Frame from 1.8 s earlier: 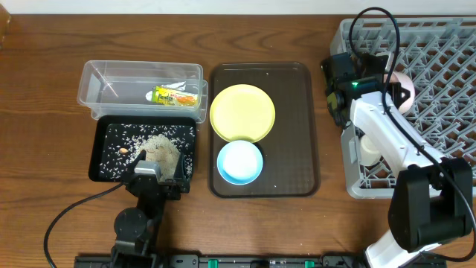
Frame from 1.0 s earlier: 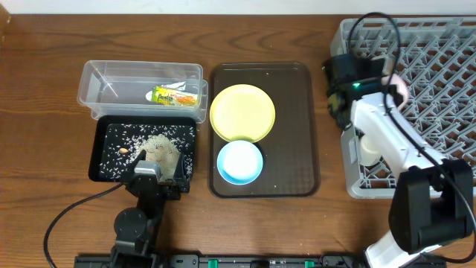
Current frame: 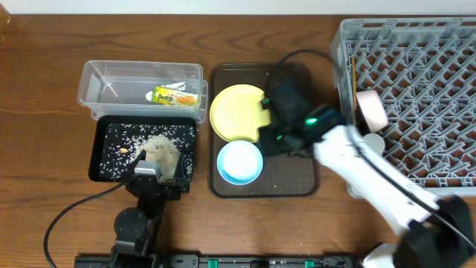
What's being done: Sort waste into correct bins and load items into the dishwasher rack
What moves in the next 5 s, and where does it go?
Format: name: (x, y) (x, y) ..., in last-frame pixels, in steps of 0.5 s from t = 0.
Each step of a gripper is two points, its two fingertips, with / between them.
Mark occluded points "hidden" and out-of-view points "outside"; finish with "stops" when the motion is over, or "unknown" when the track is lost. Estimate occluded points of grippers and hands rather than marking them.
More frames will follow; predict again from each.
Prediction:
light blue bowl: (239, 162) (255, 155) (342, 124) (447, 89) (425, 96) (411, 95) hidden (399, 116) (399, 116) hidden (399, 116)
yellow plate: (242, 114) (242, 114) (242, 114) (242, 114) (242, 114) (242, 114) (242, 114) (242, 114) (242, 114) (328, 78) hidden
robot's right gripper: (261, 143)/(277, 140) (265, 161)/(265, 161) (379, 106)/(379, 106) (461, 101)/(461, 101) (434, 99)/(434, 99) (401, 106)/(410, 104) (365, 101)/(385, 100) (271, 122)/(285, 121) (272, 121)/(273, 122) (349, 90)/(349, 90) outside

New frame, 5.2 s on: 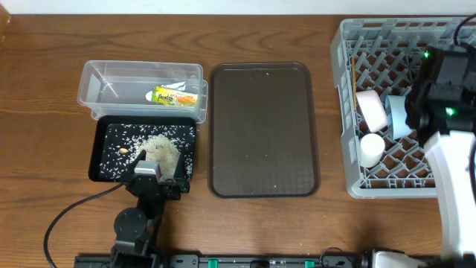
yellow plate: hidden (439, 94) (429, 103) (435, 101) stops
robot's right gripper: outside (458, 88)/(458, 88) (404, 79)/(433, 72) (322, 117)/(371, 104) (291, 165)/(327, 141) (339, 155)/(386, 133) (329, 170)/(368, 155) (317, 167)/(353, 151) stops

